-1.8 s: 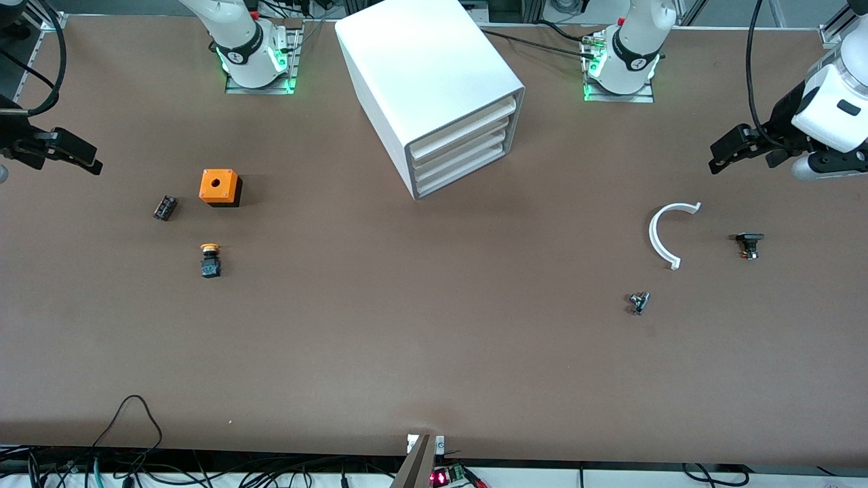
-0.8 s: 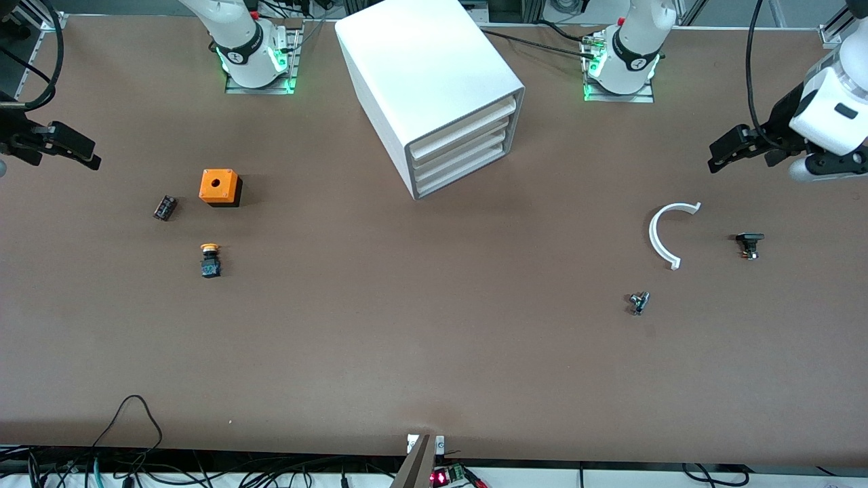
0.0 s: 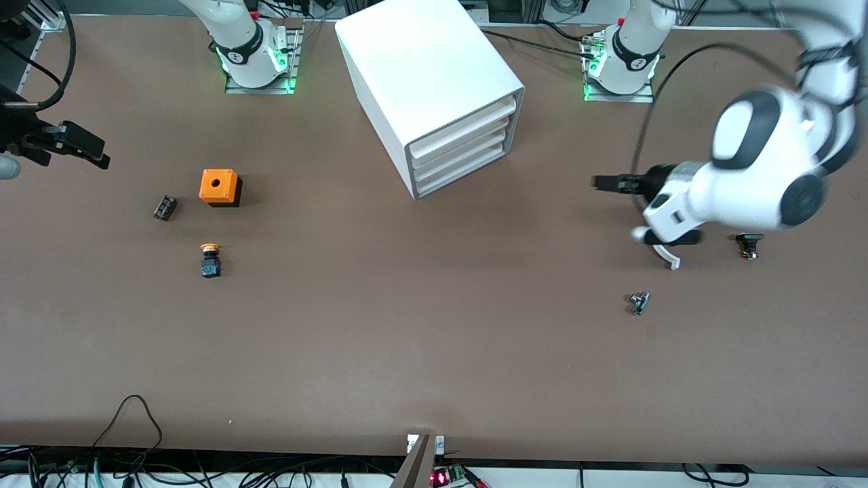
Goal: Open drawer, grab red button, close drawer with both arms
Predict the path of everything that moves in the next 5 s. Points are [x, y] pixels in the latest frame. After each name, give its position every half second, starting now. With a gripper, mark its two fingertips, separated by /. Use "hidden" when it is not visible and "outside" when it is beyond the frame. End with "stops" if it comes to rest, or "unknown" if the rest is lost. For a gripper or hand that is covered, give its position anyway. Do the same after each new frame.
white drawer: [445, 108] [445, 108] [445, 108] [445, 108] [463, 139] [473, 157] [477, 167] stops
red push button: hidden hidden hidden hidden [460, 159] [463, 167] [468, 176] [468, 176] [468, 176] hidden [468, 176]
robot's left gripper: [596, 181]/[632, 182] [494, 167]/[519, 165] [476, 134]/[502, 138] [475, 127]/[496, 134] [493, 152]/[502, 155] [520, 200]/[534, 204] [630, 234]/[657, 242] [726, 183]/[775, 187] [725, 178]/[777, 172] stops
robot's right gripper: [51, 161]/[105, 164] [61, 168]/[114, 171] [78, 173]/[130, 174] [146, 193]/[195, 186] [231, 194]/[278, 178] [303, 194]/[347, 169] [388, 199]/[422, 165] [432, 200]/[453, 159] [464, 197]/[474, 158] [465, 204]/[469, 166] [469, 203]/[470, 165]

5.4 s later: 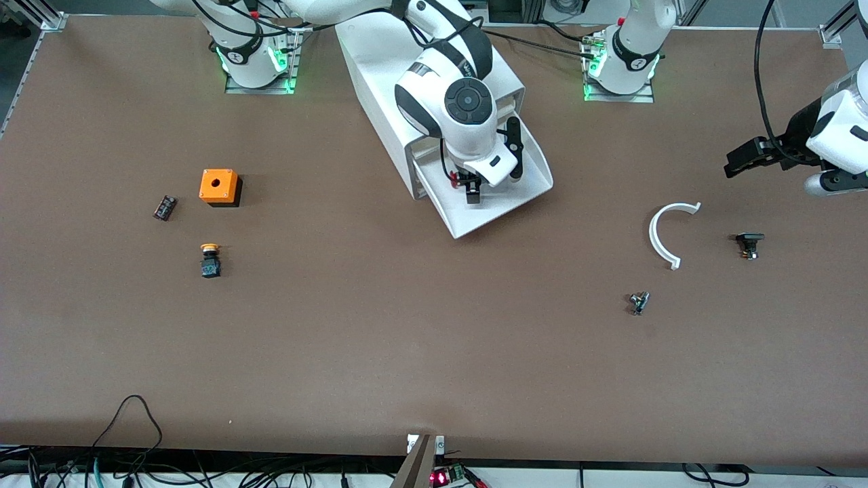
white drawer: [477, 167] [477, 167] [477, 167] [477, 167] [477, 167] [477, 167] [466, 146] [455, 126] [445, 108] stops
red push button: [468, 176] [468, 176] [468, 176] [442, 191] [397, 218] hidden hidden hidden [255, 251] stops
robot's left gripper: [728, 173]/[779, 166] [729, 173]/[780, 166] [731, 175]/[782, 168] [713, 200]/[761, 194] [591, 255]/[627, 240] [521, 254]/[550, 237] [477, 189]/[510, 181] [463, 163]/[497, 158] [566, 226]/[604, 218] [683, 175]/[731, 168] [724, 157]/[773, 150]
robot's right gripper: [473, 196]/[472, 159] [474, 189]/[473, 164] [471, 188]/[471, 174] [473, 197]/[473, 184] [407, 227]/[412, 212] [302, 269]/[314, 257] [220, 281]/[235, 274] [234, 261]/[248, 258] [245, 257]/[262, 254] [218, 251]/[257, 248] [164, 228]/[213, 228]

